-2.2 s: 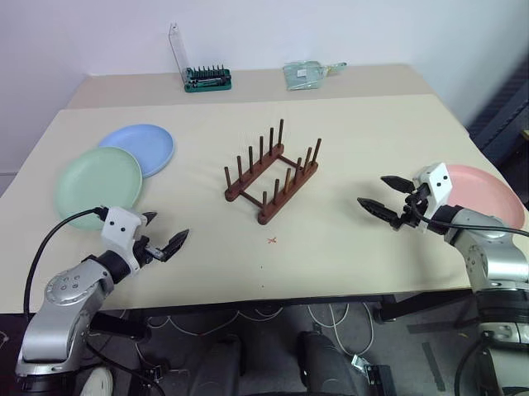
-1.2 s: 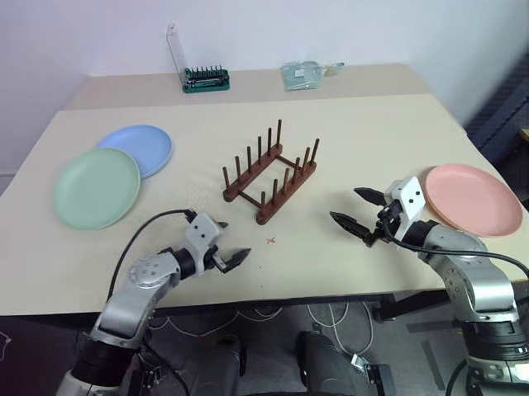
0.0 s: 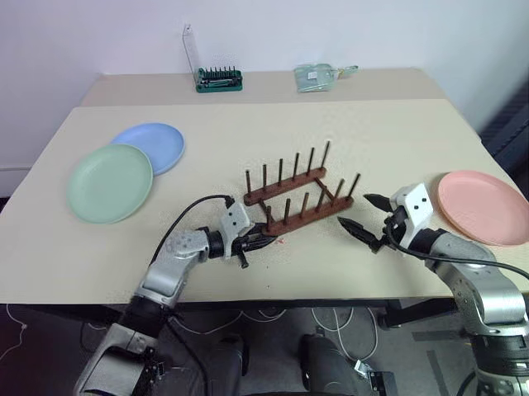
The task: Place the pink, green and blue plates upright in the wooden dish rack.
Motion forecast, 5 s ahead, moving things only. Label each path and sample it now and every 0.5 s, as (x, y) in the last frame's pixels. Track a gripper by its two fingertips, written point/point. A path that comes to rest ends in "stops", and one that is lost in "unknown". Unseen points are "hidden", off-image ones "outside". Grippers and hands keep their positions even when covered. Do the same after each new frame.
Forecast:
wooden dish rack: (299, 195) (307, 202) (307, 202) (304, 194) (301, 184) (299, 177) stops
pink plate: (475, 201) (475, 201) (475, 201) (475, 201) (475, 201) (475, 201) (477, 202) (479, 203) (463, 191) (421, 160) (379, 130)
left gripper: (274, 227)/(278, 238) (265, 222)/(275, 248) (264, 242)/(268, 251) (260, 238)/(262, 241) (254, 227)/(256, 230) (236, 230)/(239, 233) (238, 224)/(247, 239) (240, 218)/(256, 246) stops
right gripper: (363, 196)/(337, 217) (374, 206)/(348, 228) (363, 224)/(357, 231) (357, 222)/(355, 225) (353, 214)/(351, 216) (369, 202)/(368, 205) (405, 205)/(401, 211) (441, 208)/(433, 216) (443, 194)/(436, 200) (414, 155)/(408, 159) (384, 116)/(380, 119)

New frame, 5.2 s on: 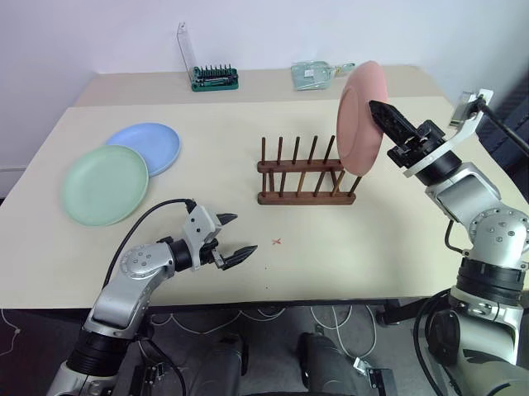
pink plate: (362, 118) (361, 143) (368, 148) stops
green plate: (99, 187) (99, 187) (99, 187) (99, 187) (102, 181) (111, 164) (148, 116) (244, 91) (269, 75) (295, 59) (307, 106)
left gripper: (238, 216)/(258, 246) (238, 216)/(258, 246) (183, 188)/(214, 208) (97, 201)/(115, 202) (64, 217)/(66, 206) (70, 195)/(69, 187) (99, 135)/(97, 128) (179, 98)/(180, 93) (147, 111)/(163, 108) (114, 123)/(146, 123) (206, 192)/(227, 209)
right gripper: (373, 101)/(369, 102) (435, 70)/(408, 71) (336, 94)/(313, 118) (266, 124)/(251, 159) (256, 134)/(241, 168) (256, 136)/(242, 171) (253, 131)/(239, 175) (250, 124)/(245, 165) (272, 108)/(266, 132) (295, 91)/(287, 98) (309, 117)/(302, 118)

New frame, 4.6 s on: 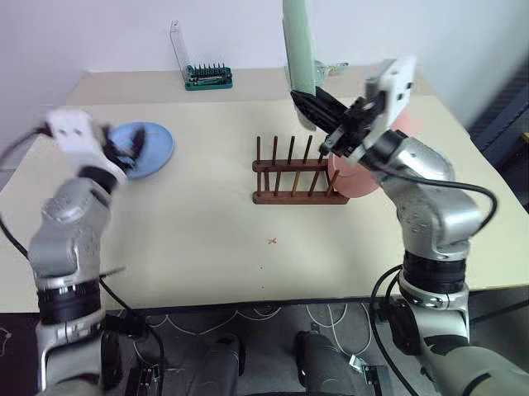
green plate: (300, 56) (308, 111) (310, 134) (308, 146) stops
blue plate: (133, 152) (133, 152) (133, 152) (134, 150) (136, 146) (137, 143) (166, 116) (205, 73) (216, 72) (228, 71) (235, 69)
left gripper: (107, 125)/(142, 126) (208, 193)/(228, 210) (214, 195)/(234, 214) (201, 193)/(218, 208) (166, 184)/(175, 190) (131, 174)/(132, 173) (132, 139)/(130, 134) (155, 91)/(156, 84) (135, 80)/(148, 65) (114, 68)/(140, 46) (98, 98)/(129, 83)
right gripper: (299, 87)/(291, 92) (310, 119)/(303, 121) (318, 121)/(306, 123) (316, 110)/(295, 120) (291, 108)/(271, 130) (267, 107)/(247, 140) (252, 113)/(238, 154) (242, 123)/(235, 167) (239, 128)/(236, 157) (236, 133)/(238, 147) (236, 122)/(237, 129)

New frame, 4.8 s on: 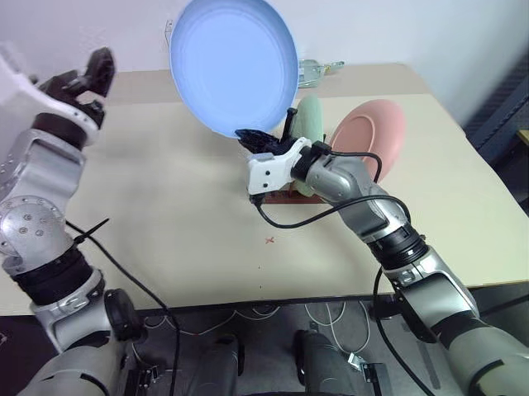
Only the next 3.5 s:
pink plate: (369, 148) (369, 148) (369, 148) (369, 148) (369, 148) (369, 148) (369, 148) (355, 147)
blue plate: (234, 66) (237, 73) (245, 87) (254, 112) (263, 136) (267, 145) stops
left gripper: (77, 72)/(108, 48) (130, 138)/(160, 137) (176, 192)/(205, 210) (183, 195)/(211, 214) (189, 198)/(217, 218) (197, 202)/(223, 222) (225, 202)/(247, 225) (231, 203)/(251, 228)
right gripper: (235, 131)/(238, 139) (237, 109)/(235, 113) (245, 94)/(238, 96) (256, 96)/(241, 96) (268, 97)/(244, 96) (341, 51)/(308, 69) (421, 99)/(412, 108) (393, 129)/(390, 134)

